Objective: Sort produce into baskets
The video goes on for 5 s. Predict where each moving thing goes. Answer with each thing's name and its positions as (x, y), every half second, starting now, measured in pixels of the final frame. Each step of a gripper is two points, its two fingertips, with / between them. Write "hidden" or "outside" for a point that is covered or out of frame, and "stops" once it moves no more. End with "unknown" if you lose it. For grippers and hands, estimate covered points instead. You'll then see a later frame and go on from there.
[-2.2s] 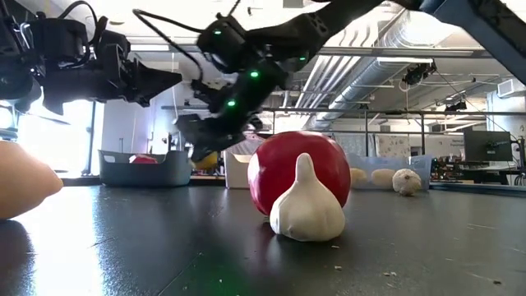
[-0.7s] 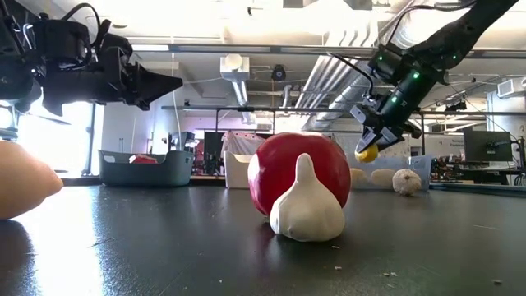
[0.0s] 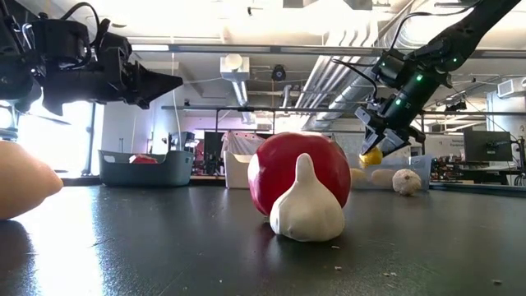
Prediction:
yellow corn cob: (371, 157) (379, 178) stops
white garlic bulb: hidden hidden hidden hidden hidden hidden hidden (473, 160) (388, 144) (304, 127) hidden
right gripper: (362, 154)/(383, 155) (355, 140)/(367, 144) (347, 130)/(353, 132) (444, 133)/(454, 133) (511, 136)/(524, 136) outside outside (483, 148)/(489, 151) (393, 137)/(400, 138) (302, 126)/(311, 125) (268, 138)/(279, 137)

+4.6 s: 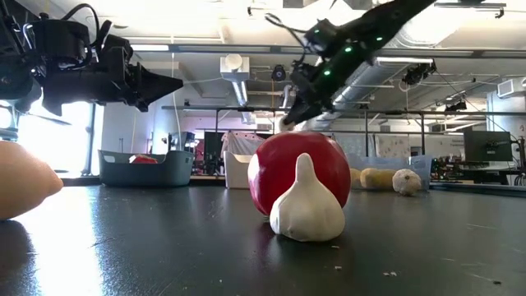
left gripper: (183, 85)/(182, 81) (183, 85)/(182, 82) (183, 86)/(182, 83) (183, 87)/(182, 84) (183, 90)/(182, 86) (183, 93)/(182, 90) (183, 96)/(182, 93) (183, 98)/(182, 94) (183, 104)/(182, 100) stops
right gripper: (284, 123)/(293, 123) (264, 141)/(276, 140) (263, 145)/(278, 144) (254, 128)/(263, 129) (252, 122)/(258, 124) (252, 120)/(257, 121) (252, 117)/(257, 118) (255, 122)/(260, 123) (260, 117)/(256, 107) (276, 96)/(275, 59) (293, 115)/(288, 82)

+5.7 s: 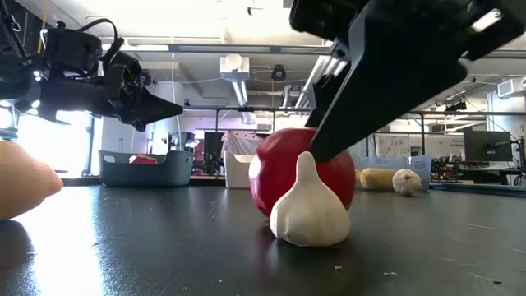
red tomato: (302, 175) (279, 164) (232, 131) (229, 108) (230, 102) (229, 95) (227, 92) (227, 94) (218, 98) (197, 104) (176, 109)
left gripper: (182, 111)/(182, 108) (182, 112)/(182, 109) (186, 100)/(185, 97) (201, 100)/(204, 96) (209, 94)/(219, 89) (213, 89)/(223, 82) (214, 91)/(223, 82) (217, 96)/(225, 84) (212, 100)/(218, 88) (195, 103)/(196, 97) (178, 105)/(175, 105)
right gripper: (317, 158)/(302, 141) (284, 148)/(286, 143) (230, 109)/(248, 127) (230, 84)/(246, 116) (232, 78)/(246, 113) (230, 71)/(245, 110) (228, 68)/(244, 107) (228, 70)/(245, 107) (232, 74)/(246, 105) (239, 83)/(247, 101) (247, 92)/(249, 97)

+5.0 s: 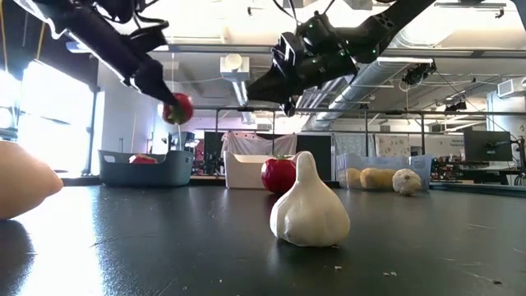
red tomato: (176, 109) (170, 132) (172, 150) hidden hidden hidden hidden hidden hidden hidden hidden
left gripper: (178, 105)/(175, 105) (176, 129)/(164, 127) (177, 147)/(162, 143) (178, 136)/(164, 134) (185, 110)/(177, 111) (191, 82)/(188, 80) (190, 68)/(188, 65) stops
right gripper: (247, 92)/(249, 97) (246, 94)/(248, 98) (245, 95)/(247, 99) (245, 98)/(247, 102) (244, 103)/(246, 105) (256, 101)/(261, 104) (322, 117)/(335, 119) (378, 154)/(396, 154) (376, 165)/(410, 166) (380, 173)/(410, 173) (385, 171)/(406, 171)

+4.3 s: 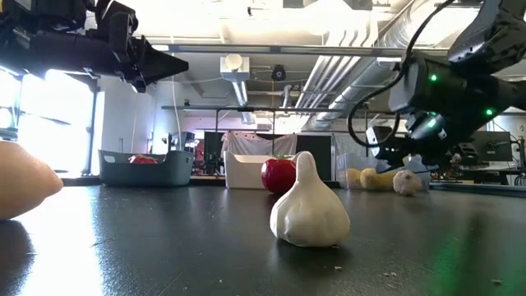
white garlic bulb: (406, 182) (403, 183) (407, 182) (406, 182) (399, 182) (362, 161) (307, 128) (290, 128) (284, 146) hidden hidden
left gripper: (188, 67)/(187, 63) (188, 71)/(187, 67) (188, 71)/(187, 67) (188, 71)/(187, 67) (188, 72)/(187, 69) (188, 73)/(187, 70) (188, 73)/(187, 70) (188, 74)/(187, 71) (188, 75)/(187, 72) (187, 85)/(186, 81) (187, 90)/(185, 87)
right gripper: (377, 173)/(414, 173) (384, 173)/(404, 173) (386, 169)/(408, 169) (383, 174)/(412, 172) (382, 180)/(410, 178) (351, 161)/(373, 160) (299, 125)/(315, 126) (283, 124)/(300, 125) (277, 145)/(295, 141) (277, 148)/(297, 150) (276, 150)/(282, 150)

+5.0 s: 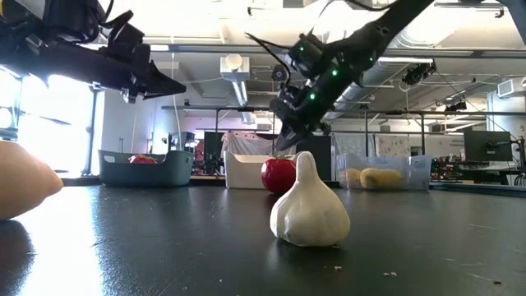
yellow lemon: hidden hidden hidden hidden hidden hidden hidden hidden (364, 138) (393, 141) (406, 154)
right gripper: (276, 150)/(282, 150) (294, 122)/(299, 122) (340, 123)/(346, 126) (439, 85)/(412, 59) (512, 73)/(464, 26) (524, 107)/(483, 64) (524, 147)/(510, 127) (450, 165)/(454, 158) (356, 143)/(365, 137) (383, 145)/(392, 139) (395, 160)/(406, 151)

